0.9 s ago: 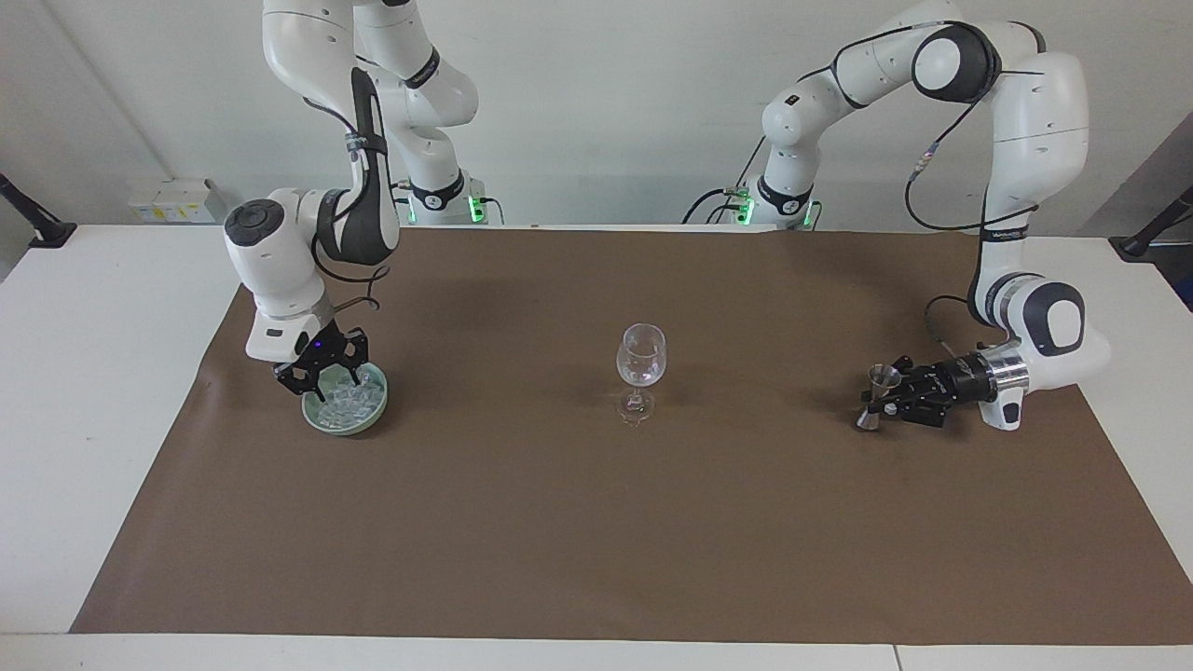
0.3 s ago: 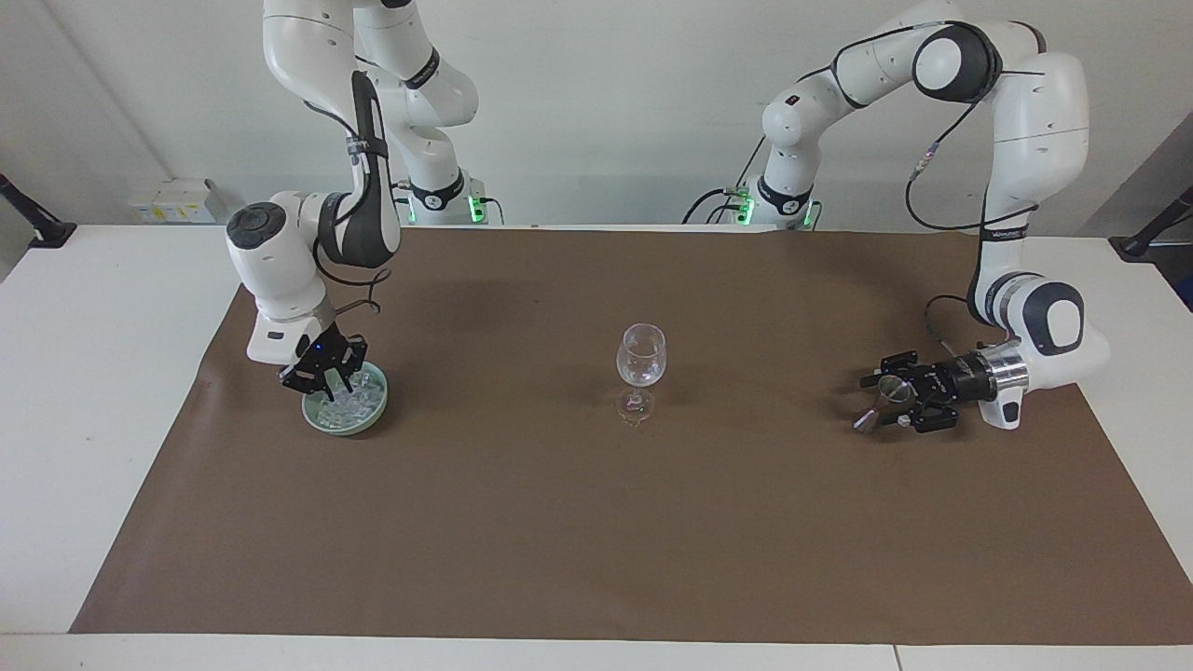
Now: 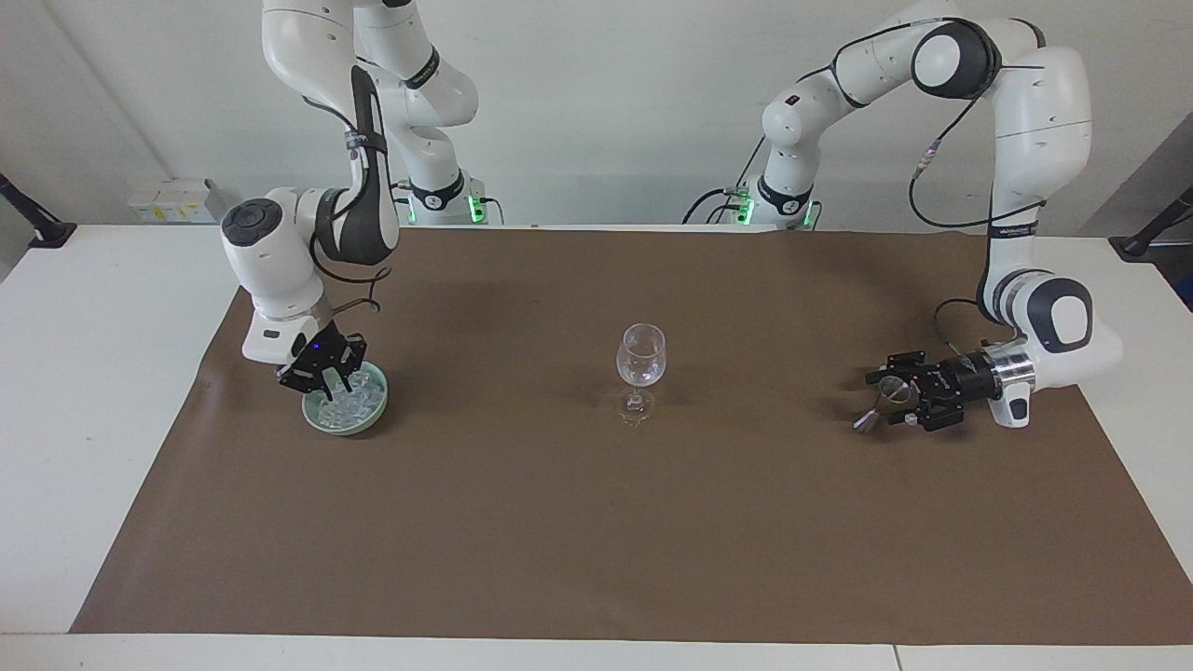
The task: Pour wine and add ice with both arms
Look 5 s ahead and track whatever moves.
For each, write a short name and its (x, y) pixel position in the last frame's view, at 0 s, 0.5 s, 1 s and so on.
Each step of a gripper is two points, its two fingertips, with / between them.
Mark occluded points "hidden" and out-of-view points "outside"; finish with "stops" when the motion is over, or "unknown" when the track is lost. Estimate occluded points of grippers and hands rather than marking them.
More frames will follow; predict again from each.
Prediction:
clear ice cube: (337, 384) (340, 358) (390, 319) (498, 315) (576, 313) (615, 323) (638, 336) (644, 336) (643, 335) (641, 369) (641, 371)
robot's left gripper: (891, 420)/(870, 383) (889, 416)/(881, 393) (898, 409)/(911, 398) (922, 393)/(959, 394) (930, 377)/(984, 385) (923, 344)/(986, 355) (918, 330)/(983, 342) (915, 307)/(980, 318) (906, 301)/(970, 311) stops
robot's right gripper: (332, 398)/(346, 391) (333, 362)/(350, 357) (386, 317)/(404, 316) (491, 314)/(508, 314) (578, 309)/(594, 310) (608, 320)/(624, 321) (636, 337)/(652, 339) (644, 335)/(660, 337) (640, 334)/(656, 336) (630, 331)/(665, 336) (608, 330)/(667, 336)

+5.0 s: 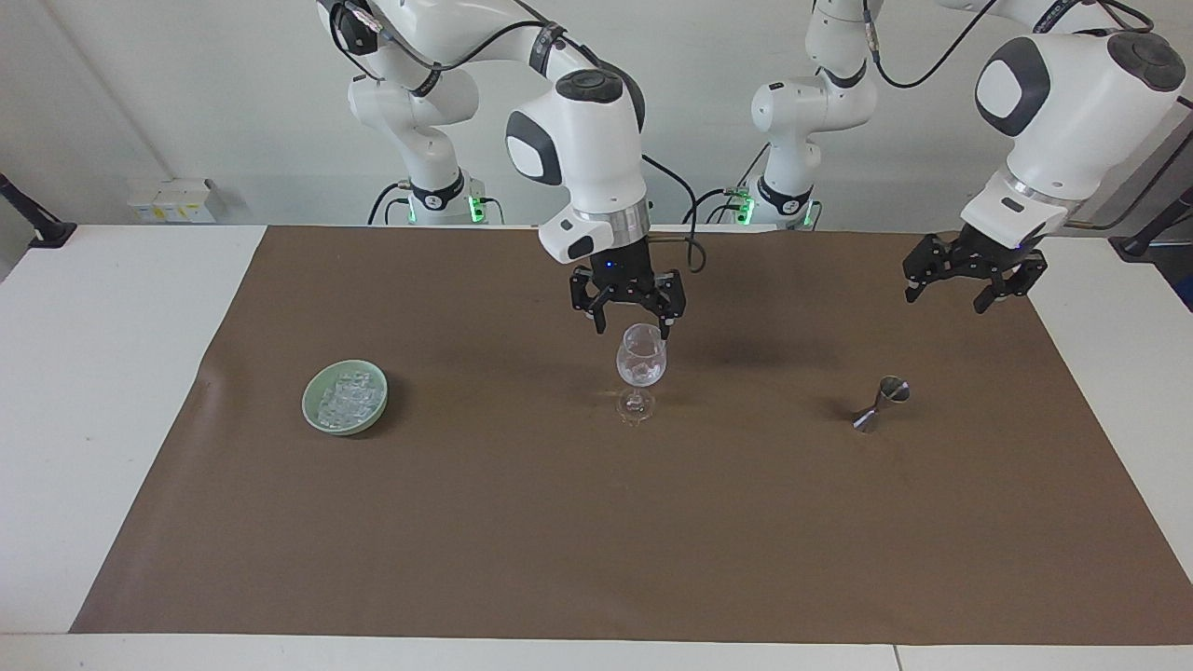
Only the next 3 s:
robot's right gripper: (605, 331)/(664, 336) (492, 338)/(556, 345) (380, 316)/(446, 328) (287, 281)/(353, 290) (259, 262)/(324, 270) (253, 257)/(318, 266) (262, 246)/(326, 255)

